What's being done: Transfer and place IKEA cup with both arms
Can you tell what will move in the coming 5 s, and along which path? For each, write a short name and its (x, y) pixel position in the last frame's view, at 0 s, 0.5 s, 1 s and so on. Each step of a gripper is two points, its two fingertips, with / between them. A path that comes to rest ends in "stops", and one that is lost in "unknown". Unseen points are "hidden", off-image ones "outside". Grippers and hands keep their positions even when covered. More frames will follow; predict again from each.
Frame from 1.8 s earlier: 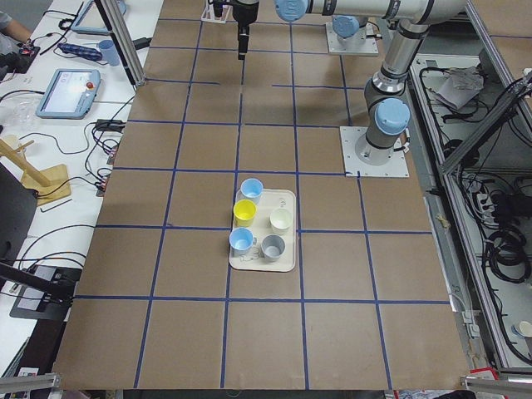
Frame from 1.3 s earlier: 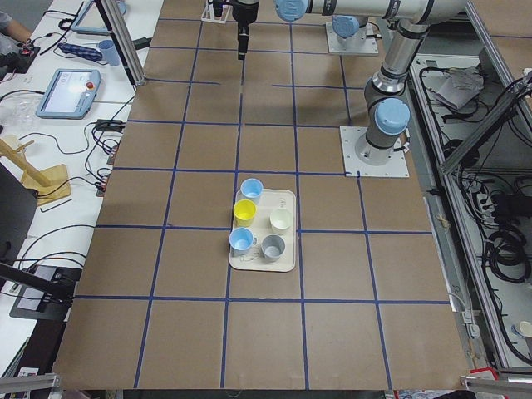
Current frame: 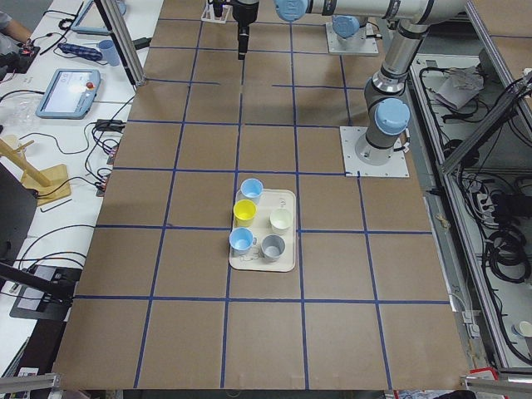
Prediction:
robot's left gripper: (242, 60)/(241, 43) (241, 60)/(241, 43) (242, 60)/(241, 43) (242, 59)/(242, 41) (244, 62)/(243, 39) (242, 50)/(239, 23) (239, 34)/(237, 7) (236, 30)/(235, 6) (237, 23)/outside (244, 16)/outside (241, 13)/outside
robot's right gripper: outside outside outside outside outside outside outside outside outside outside/(245, 6) outside/(242, 12)

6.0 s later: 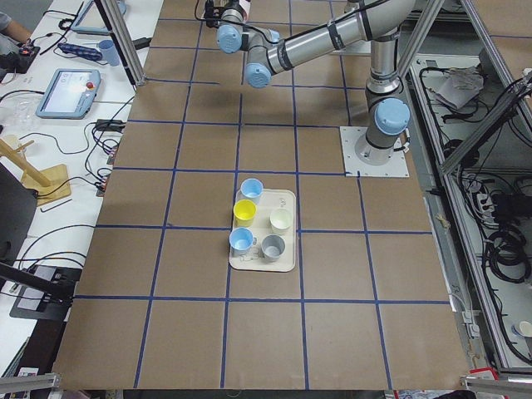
pink cup: (240, 4) hidden hidden hidden hidden hidden (255, 58) (267, 96) (274, 128) (276, 154) (278, 180)
robot's left gripper: (237, 6)/outside outside outside (234, 2)/(234, 1) (228, 7)/(228, 6) (236, 19)/(236, 18) (257, 55)/(257, 54) (269, 92)/(269, 91) (270, 128)/(270, 128) (273, 161)/(273, 161) (278, 172)/(278, 172)
robot's right gripper: (249, 2)/(244, 15) (248, 2)/(243, 15) outside/(240, 14) outside/(243, 9) outside outside outside outside outside stops

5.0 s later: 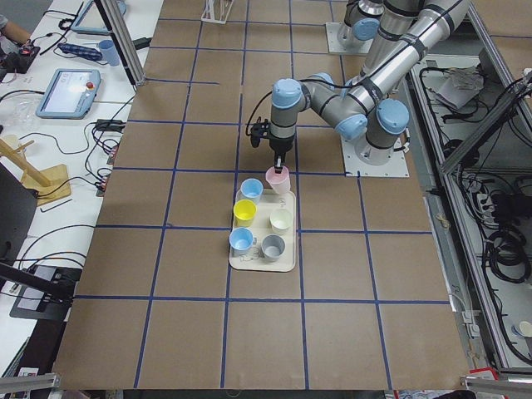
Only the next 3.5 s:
pink cup: (278, 180) (278, 186) (276, 191) (278, 194) (280, 196) stops
robot's left gripper: (278, 172)/(278, 172) (278, 178)/(278, 177) (276, 184)/(276, 183) (273, 190)/(276, 177) (264, 174)/(269, 155) (260, 137)/(265, 118) (261, 94)/(264, 77) (259, 70)/(260, 54)

